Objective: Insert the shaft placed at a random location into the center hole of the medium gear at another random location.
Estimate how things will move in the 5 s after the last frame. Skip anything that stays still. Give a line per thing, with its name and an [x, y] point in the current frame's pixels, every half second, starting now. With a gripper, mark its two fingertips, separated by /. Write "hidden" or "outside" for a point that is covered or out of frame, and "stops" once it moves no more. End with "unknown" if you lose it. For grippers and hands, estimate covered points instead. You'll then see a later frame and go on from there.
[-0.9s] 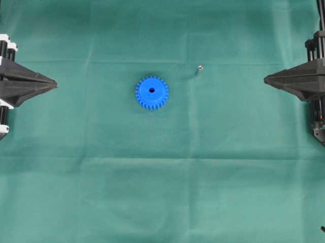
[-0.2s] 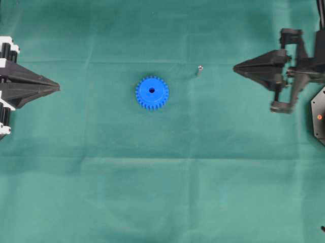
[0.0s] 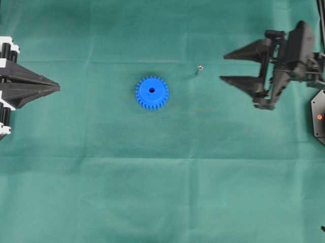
small metal shaft: [200, 70] [200, 70] [200, 70] [199, 70] [201, 66] [192, 68] [174, 75] [156, 82] [153, 84] stops
robot's right gripper: [216, 81]/[221, 53] [198, 80]/[205, 53] [193, 81]/[200, 58] [196, 71]/[197, 67] [198, 64]/[200, 59] [195, 63]/[196, 59] [163, 79]/[164, 75] [151, 82]/[152, 77] [150, 85]/[151, 80] [149, 82]/[150, 77] [148, 85]/[149, 80]

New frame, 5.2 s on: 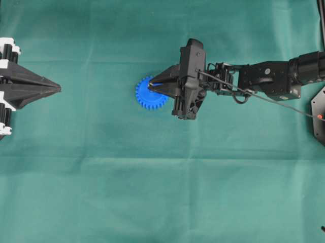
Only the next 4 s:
robot's right gripper: [147, 86]/[147, 82] [147, 87]/[148, 83] [146, 91]/[147, 87] [147, 91]/[147, 87] [148, 102]/[151, 80] [151, 101]/[155, 74] [162, 87]/[166, 53] [202, 82]/[205, 47] [219, 85]/[222, 49]

